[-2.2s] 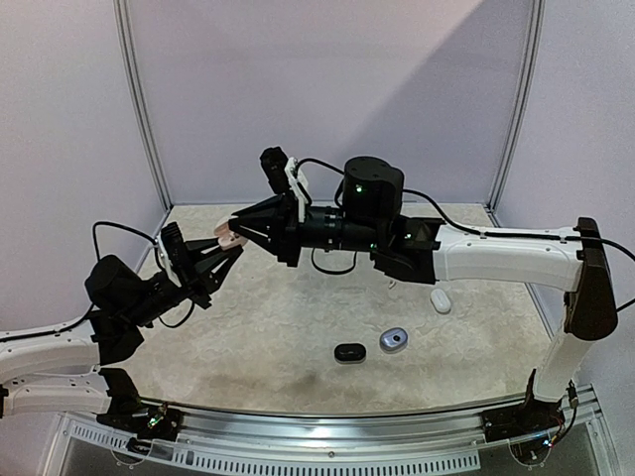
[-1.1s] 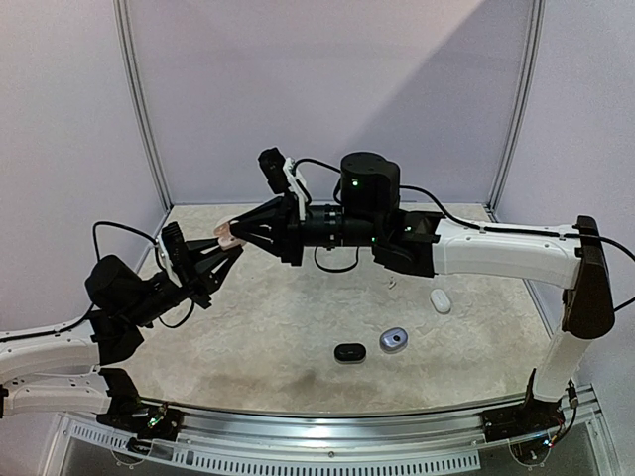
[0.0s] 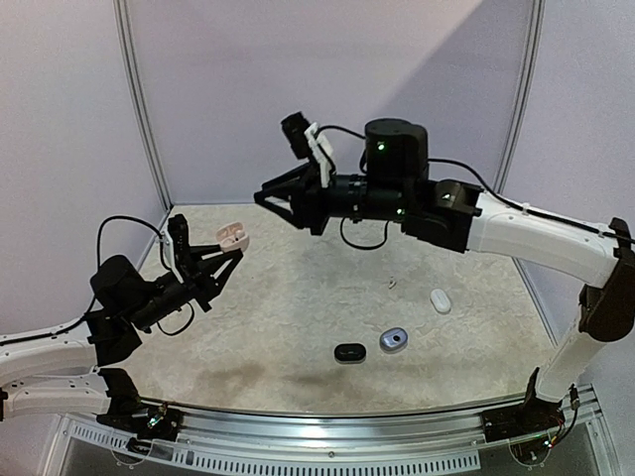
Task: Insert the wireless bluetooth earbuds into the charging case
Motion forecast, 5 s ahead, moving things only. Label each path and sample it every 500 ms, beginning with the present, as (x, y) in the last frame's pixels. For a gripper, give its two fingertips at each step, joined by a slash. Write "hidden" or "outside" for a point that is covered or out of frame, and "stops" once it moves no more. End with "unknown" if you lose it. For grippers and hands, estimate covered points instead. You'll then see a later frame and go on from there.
robot's right gripper: (257, 197)/(265, 188) (376, 201)/(394, 201) (389, 271)/(407, 269) (388, 278)/(399, 277) (390, 280)/(398, 279) (392, 280)/(397, 280) (336, 213)/(341, 211) (233, 199)/(238, 193) (219, 221)/(222, 215) (222, 228)/(225, 222) (223, 231)/(226, 225)

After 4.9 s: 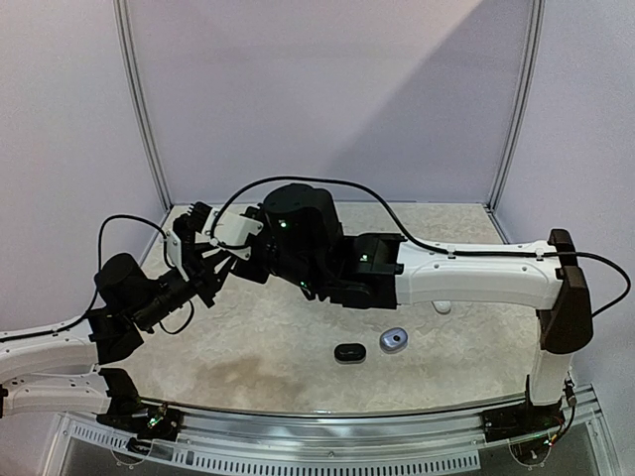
pink charging case: hidden hidden hidden hidden hidden hidden (239, 246) (242, 251) (244, 256) (246, 259) (246, 264)
robot's left gripper: (233, 242)/(239, 248) (233, 243)/(239, 249) (233, 244)/(239, 250) (233, 244)/(239, 250) (233, 244)/(239, 250) (234, 246)/(240, 251) (240, 253)/(245, 260) (245, 259)/(249, 266) (247, 262)/(251, 270) (247, 266)/(252, 274) (246, 269)/(251, 277)
robot's right gripper: (223, 230)/(226, 225) (223, 234)/(226, 227) (223, 237)/(228, 226) (219, 238)/(225, 224) (213, 247)/(223, 222) (205, 252)/(217, 219) (228, 224)/(235, 209) (234, 246)/(236, 238) (237, 251)/(237, 251) (238, 257)/(238, 257) (239, 262)/(239, 262)

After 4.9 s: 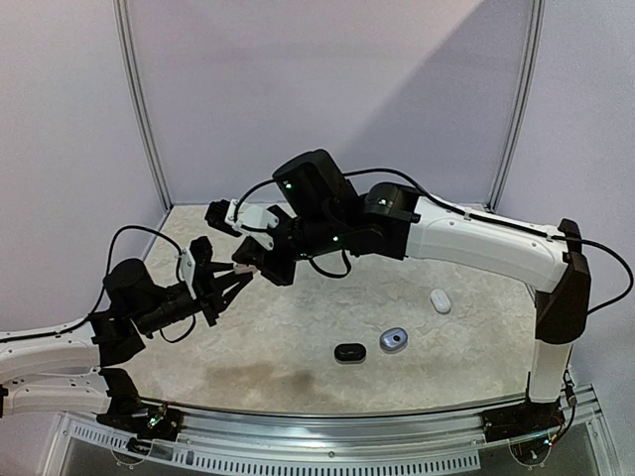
pink charging case: (246, 262) (247, 270) (249, 274) (249, 282) (248, 283) (248, 290) (285, 261) (347, 262) (383, 293) stops
robot's left gripper: (247, 267)/(251, 274) (247, 277)/(252, 284) (247, 279)/(251, 287) (245, 276)/(249, 286) (245, 277)/(248, 287) (248, 292)/(250, 302) (247, 289)/(250, 305) (217, 252)/(244, 281) (211, 251)/(241, 275) (166, 241)/(201, 251) (137, 253)/(172, 258)
robot's right gripper: (238, 259)/(238, 259) (240, 268)/(240, 268) (240, 222)/(241, 220) (245, 255)/(246, 254) (264, 289)/(272, 262) (256, 302)/(256, 274) (253, 300)/(253, 290) (370, 248)/(375, 248) (374, 292)/(390, 297) (383, 251)/(415, 252) (475, 242)/(509, 249)

